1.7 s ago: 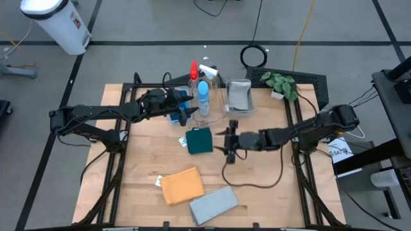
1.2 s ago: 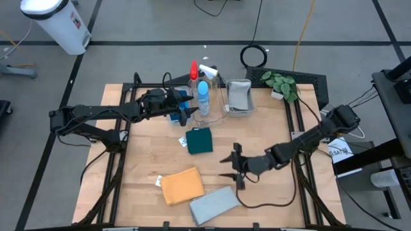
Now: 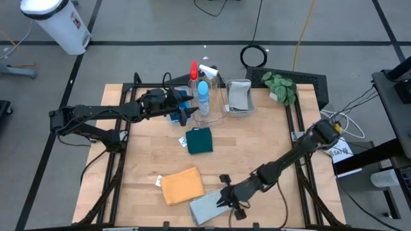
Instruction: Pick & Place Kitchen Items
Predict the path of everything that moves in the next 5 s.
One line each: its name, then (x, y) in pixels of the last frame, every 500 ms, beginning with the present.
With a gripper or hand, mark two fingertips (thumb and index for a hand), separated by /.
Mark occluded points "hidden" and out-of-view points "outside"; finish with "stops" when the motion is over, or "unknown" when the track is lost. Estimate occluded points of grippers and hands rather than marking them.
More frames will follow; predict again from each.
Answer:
gray cloth: (214, 205) (219, 200) (224, 195) (224, 195) (224, 196) (222, 197) (220, 199) (221, 191) (224, 165) (232, 132) (241, 122)
robot's right gripper: (216, 206)/(216, 205) (227, 195)/(227, 195) (235, 174)/(235, 174) (235, 179)/(239, 171) (236, 183)/(240, 175) (233, 188)/(236, 181) (235, 185)/(237, 182) (234, 180)/(234, 180) (237, 155)/(237, 155) (243, 124)/(243, 124) (247, 108)/(247, 108)

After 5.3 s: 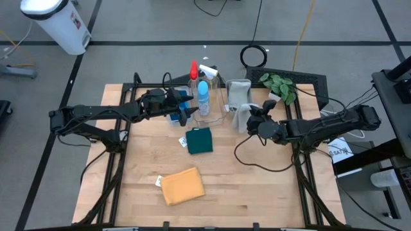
gray cloth: (243, 117) (245, 108) (243, 103) (243, 99) stops
robot's right gripper: (251, 105)/(251, 105) (256, 95)/(256, 95) (254, 87)/(254, 87) (248, 82)/(248, 82) (242, 83)/(242, 83) (242, 85)/(242, 84) (243, 82)/(245, 75) (241, 85)/(248, 77) (244, 114)/(248, 105) (242, 134)/(244, 125) (255, 147)/(254, 140)

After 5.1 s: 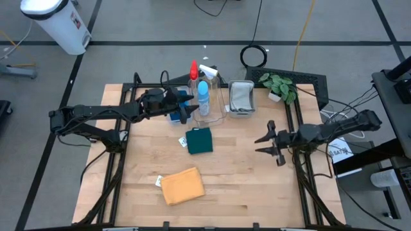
orange cloth: (182, 186) (182, 186) (182, 186) (182, 186) (182, 187) (181, 189) (181, 188) (183, 185) (175, 181) (164, 176) (163, 172)
dark green cloth: (199, 141) (199, 141) (199, 141) (199, 141) (199, 147) (198, 158) (199, 158) (199, 156) (197, 154) (194, 152) (194, 152)
robot's left gripper: (195, 97)/(199, 105) (202, 127)/(201, 139) (203, 137)/(204, 142) (202, 142)/(202, 142) (197, 157)/(197, 157) (199, 160)/(199, 160) (190, 189)/(190, 189) (186, 181)/(186, 182) (175, 180)/(175, 180) (162, 167)/(162, 167) (171, 152)/(172, 155)
robot's right gripper: (258, 146)/(256, 140) (268, 139)/(268, 139) (267, 136)/(267, 135) stops

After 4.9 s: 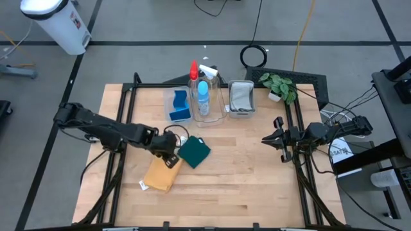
orange cloth: (163, 172) (163, 172) (163, 172) (164, 173) (173, 159) (187, 148) (211, 141) (226, 136) (225, 137) (228, 138) (232, 137)
robot's left gripper: (172, 155)/(173, 157) (167, 144)/(169, 154) (162, 154)/(161, 161) (162, 156)/(162, 156) (167, 146)/(167, 147) (176, 135)/(176, 135) (205, 129)/(205, 129) (218, 123)/(218, 123) (219, 121)/(219, 122) (218, 124)/(219, 124) (219, 126)/(220, 130)
robot's right gripper: (265, 137)/(265, 137) (265, 137)/(265, 137) (265, 138)/(265, 137) (265, 138)/(265, 137) (265, 138)/(265, 137) (264, 137)/(264, 136) (254, 131)/(254, 129) (242, 127)/(244, 115) (226, 130)/(228, 117) (225, 128)/(225, 122) (230, 128)/(230, 128)

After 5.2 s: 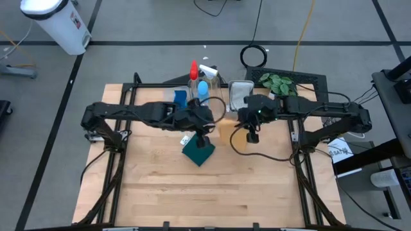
orange cloth: (233, 135) (236, 120) (239, 106) (242, 97) (244, 95) stops
hand on the right: outside outside outside (276, 223)/(283, 213) (274, 220)/(280, 209) (279, 225)/(285, 217) (280, 229)/(286, 223) outside outside outside outside
robot's left gripper: (214, 121)/(215, 126) (205, 119)/(207, 124) (205, 119)/(207, 124) (205, 119)/(207, 124) (205, 119)/(207, 124) (205, 119)/(207, 124) (206, 118)/(207, 124) (206, 118)/(207, 123) (207, 119)/(208, 124) (202, 138)/(203, 143) (198, 145)/(198, 150)
robot's right gripper: (235, 123)/(235, 122) (245, 96)/(245, 96) (244, 83)/(244, 83) (240, 84)/(240, 84) (244, 79)/(244, 77) (246, 78)/(248, 73) (244, 88)/(244, 88) (243, 92)/(243, 92) (243, 85)/(243, 84) (238, 102)/(238, 102) (234, 118)/(234, 118)

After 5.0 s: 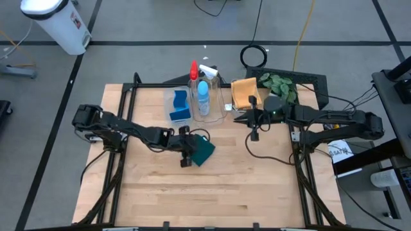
dark green cloth: (198, 150) (201, 147) (207, 153) (209, 153) (213, 154) (224, 155) (224, 156) (225, 158) (234, 146) (249, 113) (250, 96)
robot's left gripper: (198, 145)/(198, 150) (193, 153)/(195, 157) (211, 159)/(212, 162) (195, 149)/(196, 155) (206, 155)/(206, 161) (215, 156)/(216, 162) (216, 155)/(217, 161) (217, 154)/(218, 160) (219, 142)/(220, 148) stops
robot's right gripper: (234, 118)/(234, 118) (233, 119)/(233, 119) (233, 121)/(233, 119) (232, 146)/(231, 136) (232, 151)/(234, 145) (229, 154)/(233, 150) (229, 157)/(231, 154) (230, 158)/(230, 158) (238, 145)/(238, 145) (256, 108)/(256, 108) (255, 77)/(255, 77)

